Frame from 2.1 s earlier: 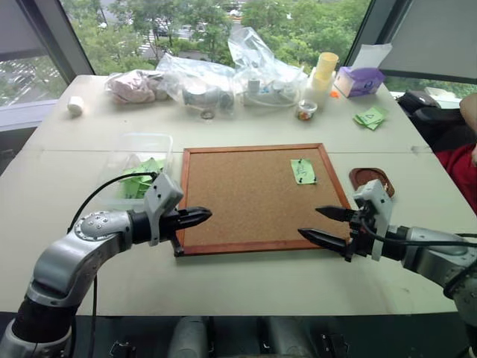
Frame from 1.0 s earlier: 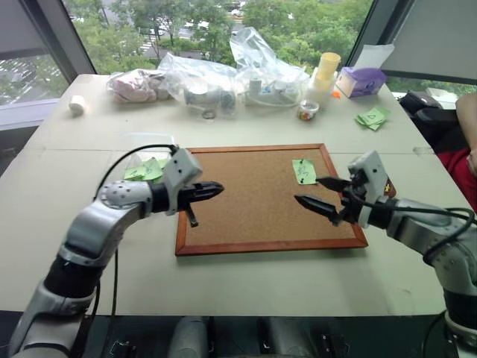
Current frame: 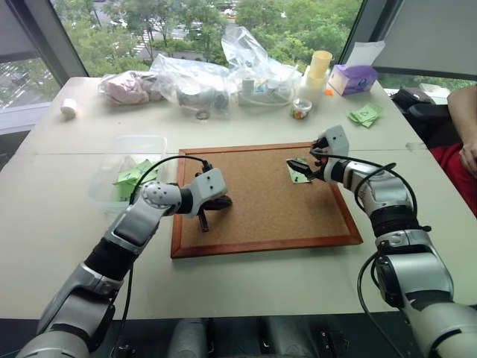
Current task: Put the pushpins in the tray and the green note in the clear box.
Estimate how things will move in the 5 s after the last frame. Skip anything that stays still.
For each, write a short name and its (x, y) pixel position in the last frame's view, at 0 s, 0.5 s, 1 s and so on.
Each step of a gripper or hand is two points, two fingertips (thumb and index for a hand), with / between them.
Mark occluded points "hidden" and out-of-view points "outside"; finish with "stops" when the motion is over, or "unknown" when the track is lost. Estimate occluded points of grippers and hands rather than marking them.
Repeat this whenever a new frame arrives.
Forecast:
dark green pushpin: (296, 160) hidden (296, 158) (301, 150) (333, 153) (365, 173) (363, 178) (364, 178) hidden hidden hidden
right gripper: (287, 160)/(309, 151) (287, 159)/(296, 155) (292, 156)/(296, 154) (299, 148)/(302, 146) (331, 152)/(334, 150) (361, 170)/(370, 166) (360, 166)/(384, 159) (352, 162)/(383, 155) (314, 175)/(343, 169) (303, 177)/(322, 173) (310, 174)/(314, 172)
person's hand: (461, 157)/(472, 176) (460, 157)/(473, 177) (460, 157)/(473, 177) (461, 158)/(473, 177) (463, 159)/(473, 177) outside (457, 173)/(465, 185) (444, 168)/(451, 182) (441, 161)/(450, 175) (450, 150)/(457, 156) (451, 149)/(458, 155)

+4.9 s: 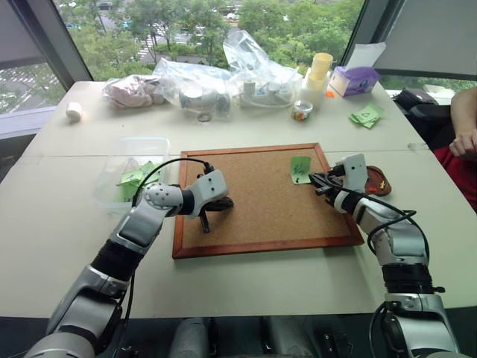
green paper note: (300, 170) (301, 170) (301, 170) (301, 170) (301, 170) (303, 171) (304, 171) (305, 171) (304, 171) (302, 172) (308, 162)
dark green pushpin: hidden hidden hidden (365, 178) hidden (367, 180) hidden hidden (358, 179) (355, 178) hidden
blue pushpin: (312, 179) (312, 180) (312, 180) (312, 180) (324, 169) (376, 175) (370, 178) (371, 178) (369, 178) stops
black pushpin: (297, 181) (297, 181) (297, 181) (297, 181) (298, 181) (300, 181) (301, 181) hidden (301, 182) (298, 181) (304, 172)
right gripper: (309, 176)/(312, 175) (309, 171)/(320, 168) (300, 176)/(328, 171) (309, 178)/(312, 177) (322, 167)/(326, 166) (375, 174)/(379, 172) (356, 175)/(375, 172) (305, 170)/(331, 162) (289, 179)/(309, 172) (291, 181)/(300, 178) (299, 172)/(305, 170)
person's hand: (451, 149)/(458, 155) (451, 149)/(458, 154) (452, 147)/(459, 153) (452, 147)/(460, 154) (454, 148)/(461, 154) (456, 148)/(463, 155) (458, 150)/(465, 157) (460, 151)/(467, 158) (457, 151)/(465, 158) stops

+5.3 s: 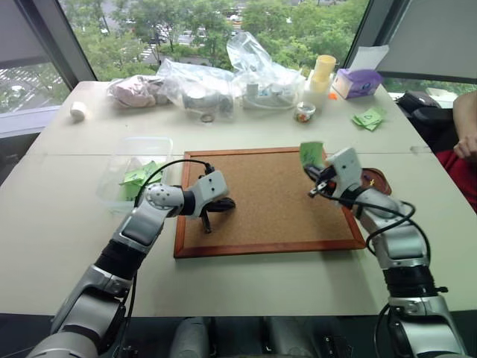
green paper note: (312, 156) (315, 142) (310, 140) (305, 139) (297, 147) (288, 154) (280, 173) (275, 185) (265, 175) (244, 151) (189, 154)
black pushpin: (307, 167) (309, 154) (304, 154) (298, 153) (294, 152) (315, 144) (361, 158) (368, 175) (363, 180) hidden hidden
left gripper: (236, 205)/(234, 202) (257, 185)/(254, 183) (283, 161)/(281, 158) (309, 136)/(307, 134) (301, 146)/(298, 144) (291, 153)/(289, 151) (286, 170)/(284, 168) (283, 182)/(280, 179) (272, 172)/(269, 168) (248, 148)/(245, 144) (190, 148)/(187, 145)
right gripper: (304, 167)/(308, 165) (306, 154)/(310, 152) (300, 154)/(304, 151) (294, 153)/(298, 151) (290, 152)/(294, 150) (312, 144)/(316, 142) (358, 158)/(362, 156) (365, 174)/(369, 172) (348, 169)/(367, 163) (333, 155)/(359, 146) (287, 173)/(309, 154)

